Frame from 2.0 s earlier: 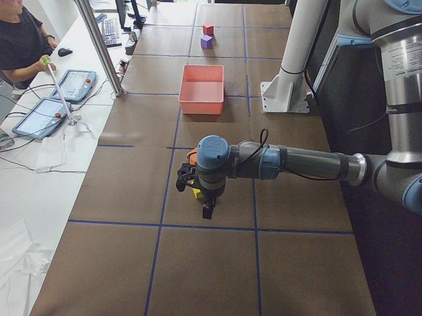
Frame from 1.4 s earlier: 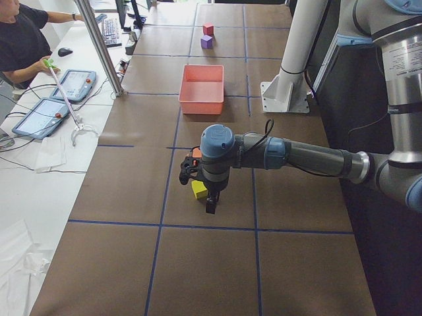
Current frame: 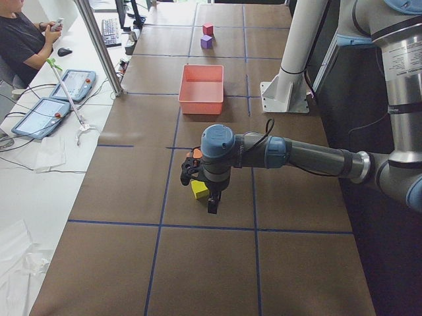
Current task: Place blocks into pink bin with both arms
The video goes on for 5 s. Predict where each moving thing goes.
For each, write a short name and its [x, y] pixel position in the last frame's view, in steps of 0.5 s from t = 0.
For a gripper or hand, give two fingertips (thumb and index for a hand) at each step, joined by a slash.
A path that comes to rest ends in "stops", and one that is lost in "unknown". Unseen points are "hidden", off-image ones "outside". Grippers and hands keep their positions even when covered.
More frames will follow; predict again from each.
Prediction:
red block: [208, 30] [208, 30] [208, 30] [208, 30] [208, 30] [208, 30] [209, 29] [210, 28] [212, 48] [208, 63] [204, 78]
hand on the left: [54, 25]/[61, 26] [56, 43]/[60, 44] outside outside outside outside outside outside outside outside outside
hand on the right: [51, 24]/[58, 24] [56, 35]/[62, 34] [58, 39]/[64, 37] stops
robot's left gripper: [214, 210]/[219, 187] [214, 208]/[219, 186] [213, 208]/[218, 185] [213, 207]/[218, 184] [213, 206]/[218, 184] [213, 206]/[218, 184] [212, 205]/[218, 183] [208, 189]/[214, 167] [201, 176]/[206, 156] [195, 183]/[199, 163] [198, 186]/[198, 168]
robot's right gripper: [229, 3]/outside [220, 14]/[215, 10] [217, 20]/[211, 16] [212, 25]/[206, 21] [212, 29]/[206, 25] [213, 32]/[209, 30] [210, 25]/[206, 22] [211, 29]/[210, 27] [213, 51]/[214, 48] [210, 72]/[211, 68] [206, 82]/[208, 77]

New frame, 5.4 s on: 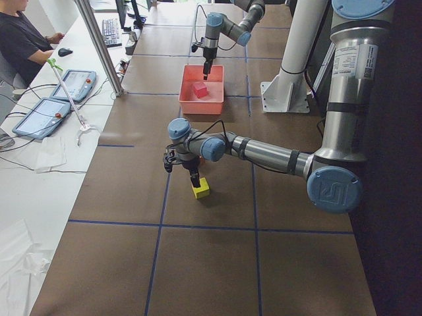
yellow block: [200, 188] [200, 188] [200, 188] [201, 177] [205, 141] [208, 104] [206, 99] [203, 97] stops
robot's left gripper: [199, 187]/[197, 171] [201, 192]/[198, 177] [202, 196]/[198, 181] [202, 195]/[199, 181] [202, 166]/[201, 157] [207, 111]/[205, 103] [214, 88]/[212, 80] [206, 96]/[204, 88] [207, 93]/[203, 80] stops
robot's right gripper: [206, 80]/[209, 74] [207, 77]/[210, 71] [208, 76]/[211, 70] [209, 69]/[211, 65] [207, 47]/[210, 44] [201, 38]/[205, 33] [200, 29]/[201, 23] [202, 29]/[203, 23] [201, 36]/[200, 31] [202, 38]/[205, 34] [206, 40]/[211, 35]

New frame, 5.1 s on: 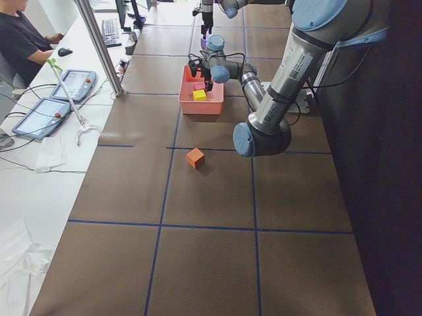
purple block: [206, 42] [206, 42] [206, 42] [206, 42] [209, 49] [212, 55] [214, 63] [214, 72] [210, 82] [210, 83] hidden
orange block: [196, 158] [196, 158] [196, 158] [196, 158] [196, 158] [196, 158] [196, 158] [196, 158] [196, 158] [196, 158] [196, 147]
robot's left gripper: [206, 91]/[202, 78] [207, 91]/[203, 77] [208, 89]/[204, 75] [212, 91]/[208, 77] [216, 120]/[215, 106] [210, 136]/[213, 122] [204, 145]/[206, 129] [199, 152]/[199, 137] [200, 157]/[193, 144] [203, 158]/[193, 147] [203, 162]/[193, 151]
robot's right gripper: [206, 40]/[211, 35] [207, 42]/[212, 36] [205, 44]/[210, 38] [205, 43]/[209, 39] [203, 38]/[206, 34] [208, 48]/[211, 45] [213, 66]/[216, 62] [213, 73]/[216, 69] [211, 69]/[215, 62] [211, 58]/[216, 53] [211, 57]/[216, 51]

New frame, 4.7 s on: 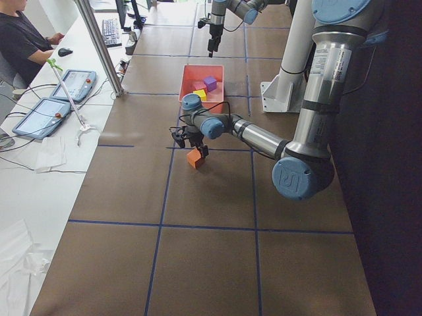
orange block: [196, 158] [197, 137] [198, 117] [199, 96] [207, 90] [210, 92] [212, 93] hidden [212, 93] stops
robot's left gripper: [203, 160]/[194, 149] [202, 163]/[193, 152] [198, 144]/[193, 137] [202, 101]/[198, 93] [214, 92]/[211, 85] [215, 90]/[209, 77] [211, 95]/[206, 81] [208, 130]/[209, 115] [199, 167]/[206, 150] [194, 207]/[204, 188] [210, 229]/[217, 206]
robot's right gripper: [211, 57]/[216, 52] [210, 56]/[216, 51] [209, 46]/[214, 42] [210, 34]/[213, 29] [210, 31]/[213, 27] [210, 30]/[213, 25] [211, 19]/[212, 14] [212, 9]/[212, 4] [215, 3]/outside [219, 2]/outside [221, 0]/outside

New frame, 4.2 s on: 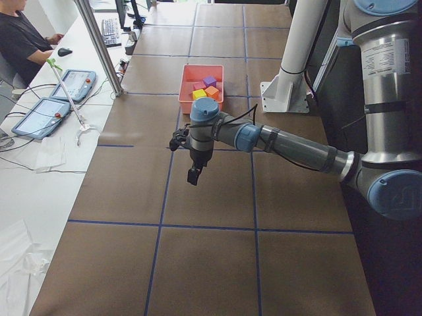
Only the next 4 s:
green-handled reacher tool: [70, 101] [70, 101] [70, 101] [70, 101] [70, 101] [70, 101] [70, 101] [69, 100] [59, 85]
hand on the left: outside outside outside outside [54, 49]/[57, 48] [53, 51]/[57, 52] [51, 54]/[57, 59] [50, 58]/[57, 66] [42, 48]/[50, 55]
hand on the right: [58, 39]/[64, 36] [58, 39]/[64, 36] [58, 39]/[64, 36] [58, 40]/[64, 36] [58, 40]/[63, 37] [55, 41]/[60, 40] [52, 44]/[56, 45] [49, 46]/[52, 50] [45, 34]/[43, 37]
robot's left gripper: [194, 185]/[204, 167] [200, 221]/[209, 199] [217, 232]/[222, 209] [217, 232]/[223, 208] [219, 236]/[223, 212] [217, 232]/[222, 208] [206, 225]/[212, 202] [208, 223]/[213, 200] [210, 222]/[214, 198]

